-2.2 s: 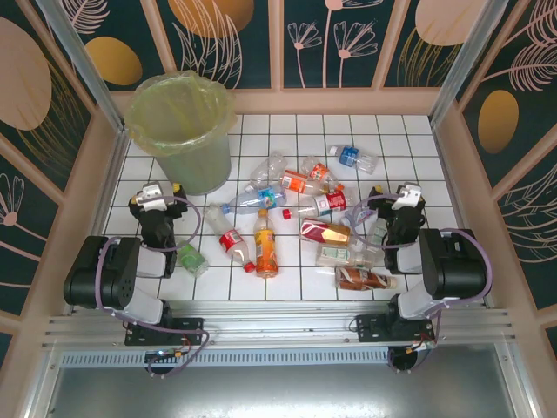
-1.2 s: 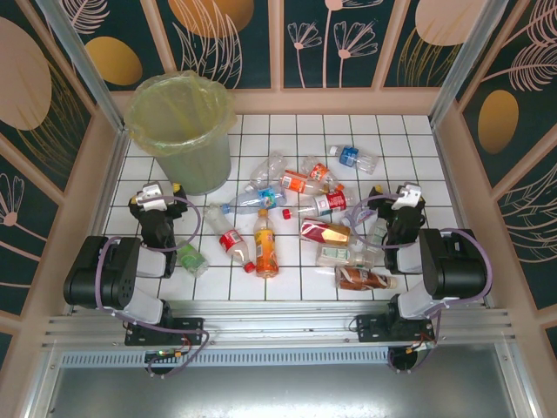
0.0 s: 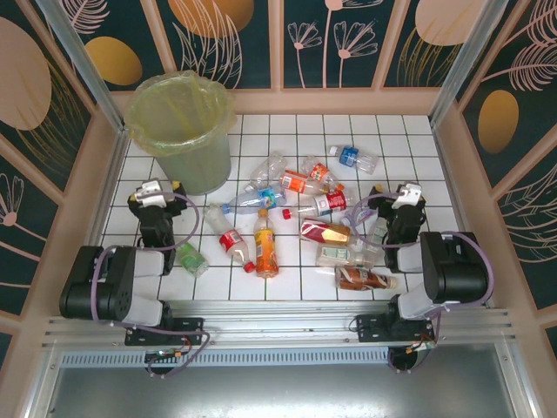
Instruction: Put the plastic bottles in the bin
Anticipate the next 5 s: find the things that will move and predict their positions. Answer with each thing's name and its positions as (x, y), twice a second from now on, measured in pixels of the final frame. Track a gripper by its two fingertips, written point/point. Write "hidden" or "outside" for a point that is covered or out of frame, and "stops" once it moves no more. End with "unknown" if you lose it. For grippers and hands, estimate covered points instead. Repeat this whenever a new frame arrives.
robot's left gripper: (141, 191)/(172, 183) (136, 192)/(167, 181) (147, 201)/(170, 185) (177, 200)/(196, 189) (192, 189)/(209, 182) (215, 169)/(232, 168) (227, 174)/(241, 178) (221, 170)/(235, 178) stops
robot's right gripper: (381, 186)/(410, 193) (384, 178)/(415, 186) (368, 174)/(398, 184) (346, 173)/(375, 178) (325, 179)/(354, 177) (308, 190)/(333, 183) (300, 209)/(323, 199) (308, 202)/(333, 205) (310, 192)/(333, 202) (296, 189)/(319, 182) (293, 190)/(313, 178)

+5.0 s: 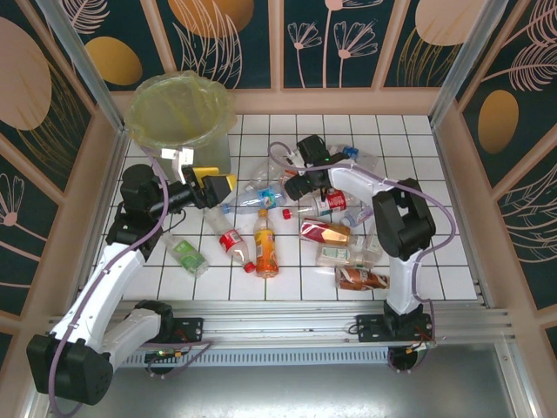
clear bottle with orange label and tan cap: (302, 184) (299, 183) (296, 179) (295, 174) (294, 166) (288, 152) (281, 158) (276, 163) (275, 165) (276, 166) (269, 150)
clear bottle with red label and red cap: (228, 238) (225, 239) (218, 243) (214, 245) stops
robot's left gripper: (218, 170)/(234, 177) (218, 170)/(234, 177) (219, 171)/(234, 177) (219, 172)/(235, 177) (217, 171)/(235, 174) (228, 166)/(243, 167) (252, 150)/(267, 153) (257, 151)/(272, 152) (260, 151)/(271, 151) stops
robot's right gripper: (293, 190)/(313, 178) (292, 191)/(311, 178) (294, 189)/(309, 178) (298, 182)/(311, 173) (293, 176)/(306, 168) (285, 156)/(297, 149) (274, 168)/(285, 161) (267, 173)/(278, 165) (267, 176)/(277, 167) stops

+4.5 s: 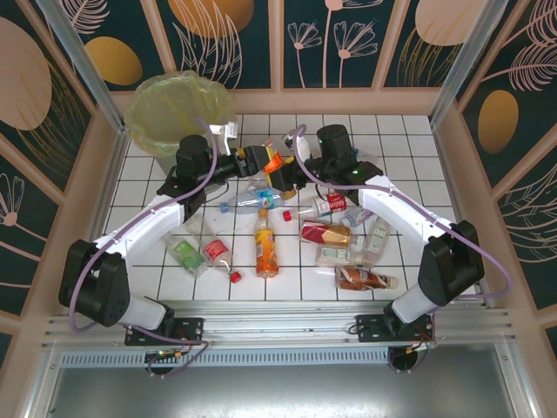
clear bottle with orange label and tan cap: (276, 166) (269, 150) (262, 134) (239, 105) (206, 87) (198, 111) (198, 126) hidden hidden hidden hidden
robot's left gripper: (259, 152)/(272, 151) (262, 150)/(271, 149) (256, 139)/(267, 138) (227, 74)/(244, 73) (182, 67)/(201, 64) (182, 99)/(200, 98) (188, 115)/(205, 115) (194, 129)/(209, 128) (193, 136)/(214, 136) (187, 128)/(214, 127) (172, 117)/(204, 111)
robot's right gripper: (267, 177)/(277, 168) (266, 178)/(276, 169) (267, 181)/(283, 165) (285, 179)/(305, 161) (291, 182)/(312, 164) (291, 183)/(312, 166) (291, 186)/(312, 170) (290, 189)/(310, 173) (288, 190)/(309, 174) (289, 189)/(311, 174) (296, 181)/(322, 171)

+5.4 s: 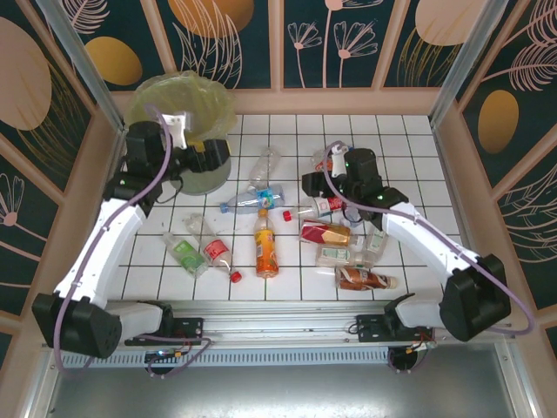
clear bottle with patterned label and orange cap: (326, 170) (326, 170) (326, 170) (326, 170) (325, 169) (323, 167) (318, 159) (304, 158) (292, 159) (285, 164) (284, 166)
robot's left gripper: (203, 145)/(228, 144) (236, 178)/(251, 187) (238, 178)/(251, 189) (237, 176)/(250, 189) (236, 176)/(250, 188) (234, 175)/(249, 186) (235, 172)/(250, 178) (251, 166)/(263, 169) (267, 158)/(276, 161) (272, 152)/(281, 152) (274, 153)/(279, 152)
robot's right gripper: (305, 178)/(326, 174) (319, 166)/(340, 164) (319, 172)/(340, 169) (320, 175)/(341, 172) (319, 178)/(337, 174) (318, 176)/(333, 173) (312, 167)/(327, 163) (297, 156)/(310, 151) (285, 171)/(292, 166) (279, 177)/(284, 172) (278, 179)/(284, 173)

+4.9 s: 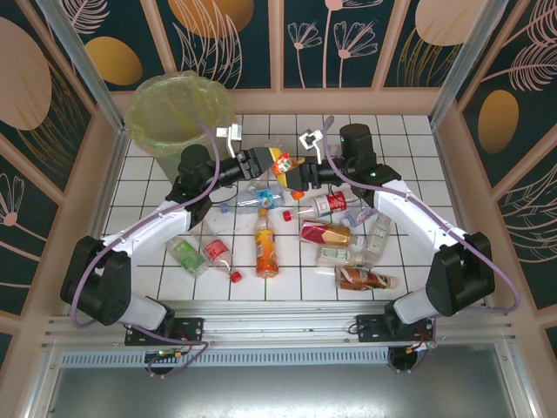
clear bottle with patterned label and orange cap: (285, 166) (284, 164) (279, 153) (258, 113) (205, 81) (189, 97) (186, 105) hidden hidden hidden hidden
robot's left gripper: (274, 153)/(280, 152) (274, 153)/(278, 152) (269, 139)/(275, 139) (243, 100)/(257, 102) (192, 67)/(210, 67) (174, 81)/(191, 81) (169, 105)/(185, 106) (174, 127)/(190, 127) (168, 125)/(192, 124) (163, 113)/(190, 109) (180, 134)/(205, 129)
robot's right gripper: (279, 178)/(284, 172) (278, 179)/(284, 173) (278, 185)/(290, 173) (292, 184)/(309, 170) (295, 184)/(315, 171) (296, 187)/(315, 174) (296, 186)/(316, 173) (296, 186)/(317, 174) (296, 187)/(318, 175) (294, 189)/(316, 177) (279, 198)/(302, 186)

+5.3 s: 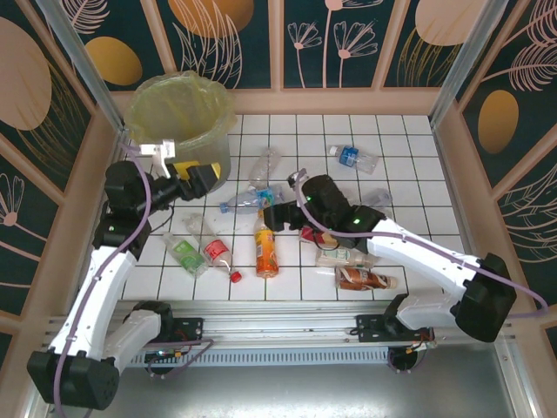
bluish bottle with blue cap: (254, 200) (254, 200) (254, 200) (256, 198) (259, 194) (262, 190) (263, 187) (264, 174) (269, 163) stops
robot's left gripper: (198, 163)/(217, 165) (203, 174)/(218, 185) (203, 175)/(218, 186) (203, 175)/(219, 186) (204, 176)/(219, 186) (204, 176)/(219, 186) (204, 175)/(219, 185) (204, 175)/(219, 184) (215, 173)/(229, 175) (244, 175)/(255, 171) (261, 166)/(266, 165)
robot's right gripper: (267, 213)/(293, 206) (257, 222)/(282, 208) (260, 206)/(280, 185) (252, 203)/(270, 180) (252, 209)/(268, 188) (264, 202)/(279, 186) (270, 203)/(283, 189) (269, 195)/(282, 182) (275, 182)/(290, 170) (275, 185)/(290, 173) (270, 195)/(282, 184)

